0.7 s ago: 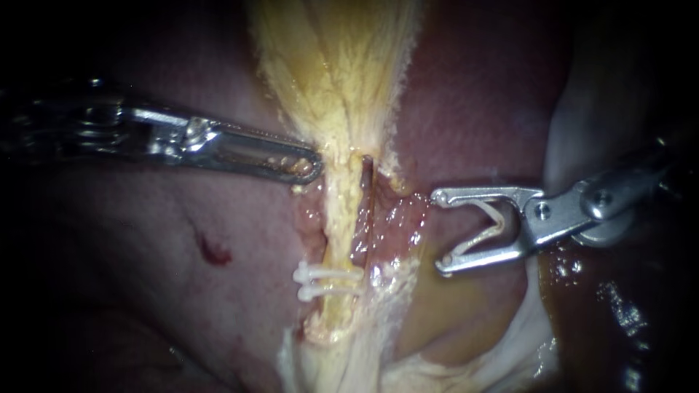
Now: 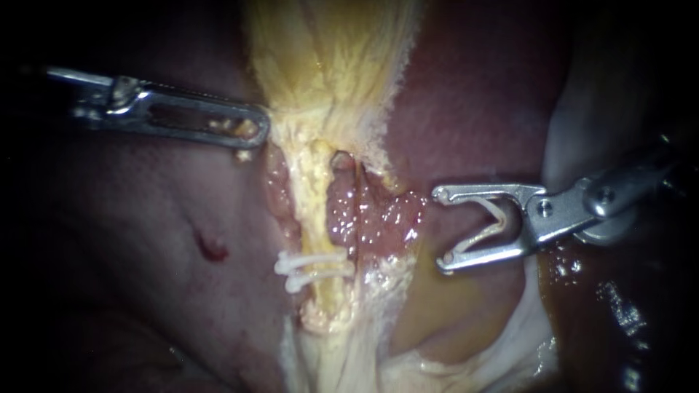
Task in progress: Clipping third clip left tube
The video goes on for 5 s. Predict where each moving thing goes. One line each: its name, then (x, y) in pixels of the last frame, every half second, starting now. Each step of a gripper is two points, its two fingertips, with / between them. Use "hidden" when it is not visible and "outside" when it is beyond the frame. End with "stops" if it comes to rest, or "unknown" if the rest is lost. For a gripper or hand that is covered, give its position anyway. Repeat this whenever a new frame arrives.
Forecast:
white surgical clip: (474, 225) (426, 229) (379, 233) (356, 237) (339, 242) (324, 245) (315, 241) (307, 236) (303, 233) (301, 230) (299, 228)
right gripper: (434, 193)/(440, 264) (388, 198)/(392, 268) (342, 202)/(343, 271) (323, 207)/(319, 276) (310, 212)/(302, 282) (296, 216)/(287, 285) (281, 216)/(280, 278) (266, 216)/(274, 271) (259, 214)/(268, 267) (256, 211)/(264, 264) (255, 209)/(260, 262)

